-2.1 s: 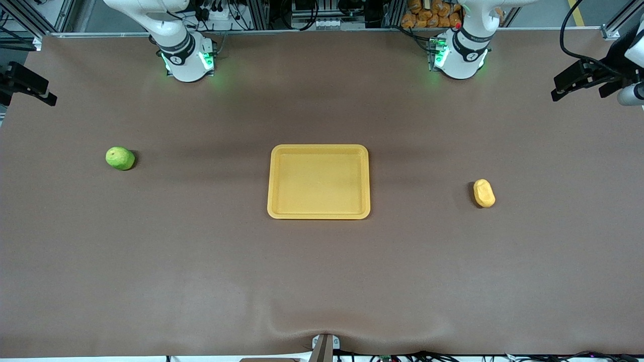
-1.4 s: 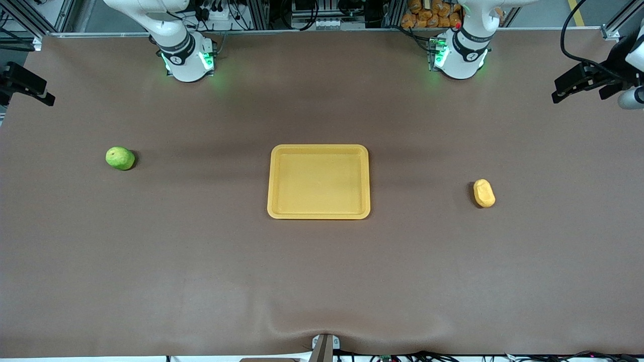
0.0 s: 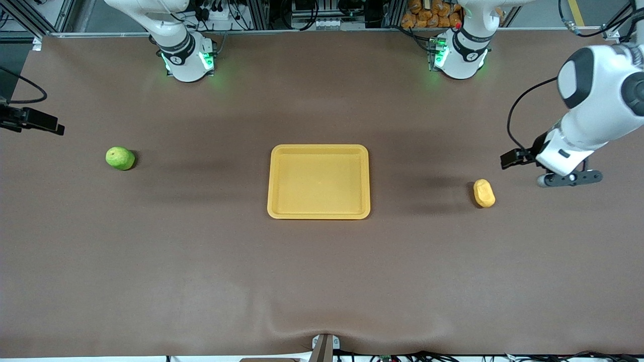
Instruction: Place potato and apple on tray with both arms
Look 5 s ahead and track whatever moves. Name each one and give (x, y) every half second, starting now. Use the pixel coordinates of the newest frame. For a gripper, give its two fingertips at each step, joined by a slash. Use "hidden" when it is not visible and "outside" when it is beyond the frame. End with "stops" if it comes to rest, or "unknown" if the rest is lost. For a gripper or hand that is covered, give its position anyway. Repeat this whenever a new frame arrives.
yellow potato: (484, 193) (484, 193) (484, 193) (484, 193) (484, 195) (484, 198) (473, 197) (458, 195) (426, 192) (399, 190) hidden
robot's left gripper: (505, 169)/(537, 166) (486, 183)/(514, 180) (477, 194)/(503, 191) (475, 194)/(496, 192) (479, 195)/(494, 193) (481, 200)/(495, 199) (467, 194)/(482, 195) (453, 194)/(469, 196) (425, 192)/(441, 194) (379, 191)/(395, 192) (348, 185)/(363, 184)
robot's right gripper: (24, 129)/(62, 131) (32, 142)/(68, 145) (42, 148)/(74, 152) (57, 152)/(87, 157) (70, 155)/(98, 160) (82, 157)/(108, 163) (89, 158)/(114, 163) (92, 160)/(116, 165) (100, 159)/(123, 164) (106, 156)/(128, 161) (108, 157)/(127, 160)

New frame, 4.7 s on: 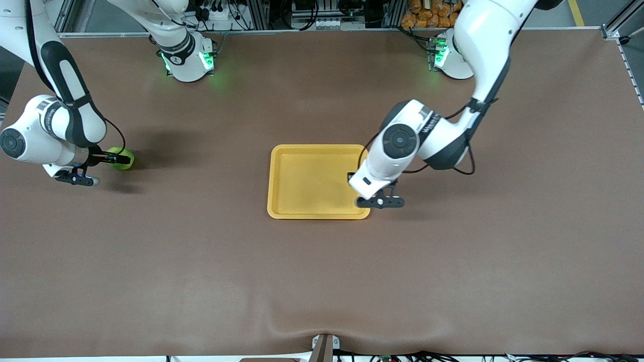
green apple: (120, 158) (115, 160) (111, 162) (119, 164) (134, 167) (168, 167) (197, 167) (230, 169) (264, 174) (284, 171) (290, 175)
robot's left gripper: (360, 188)/(375, 188) (344, 184)/(359, 183) (345, 184)/(360, 184) (347, 185)/(361, 184) (348, 193)/(375, 191) (398, 191)/(430, 183) (450, 171)/(486, 162) (506, 150)/(547, 144) (537, 135)/(581, 132) (551, 127)/(595, 125) (546, 107)/(591, 105)
robot's right gripper: (108, 157)/(127, 160) (106, 156)/(125, 158) (96, 161)/(116, 162) (102, 166)/(124, 167) (121, 167)/(142, 170) (157, 165)/(178, 171) (189, 163)/(210, 172) (222, 166)/(241, 178) (254, 170)/(271, 184) (276, 166)/(293, 179) (282, 171)/(298, 185)

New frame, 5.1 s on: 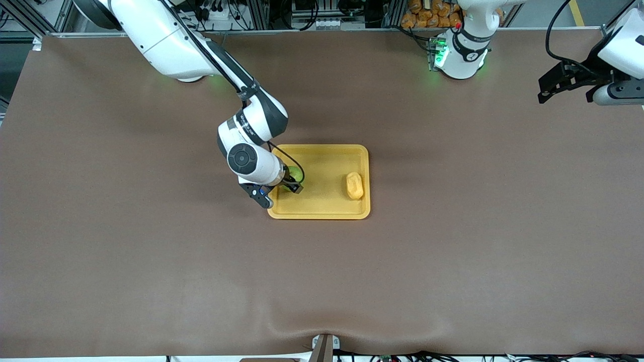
robot's right gripper: (282, 172)/(298, 186) (280, 172)/(298, 189) (274, 173)/(294, 191) (253, 182)/(272, 203) (221, 170)/(243, 193) (167, 165)/(194, 186) (116, 158)/(147, 175) (87, 146)/(121, 157) (56, 133)/(94, 138) (41, 118)/(80, 120) (26, 115)/(68, 114)

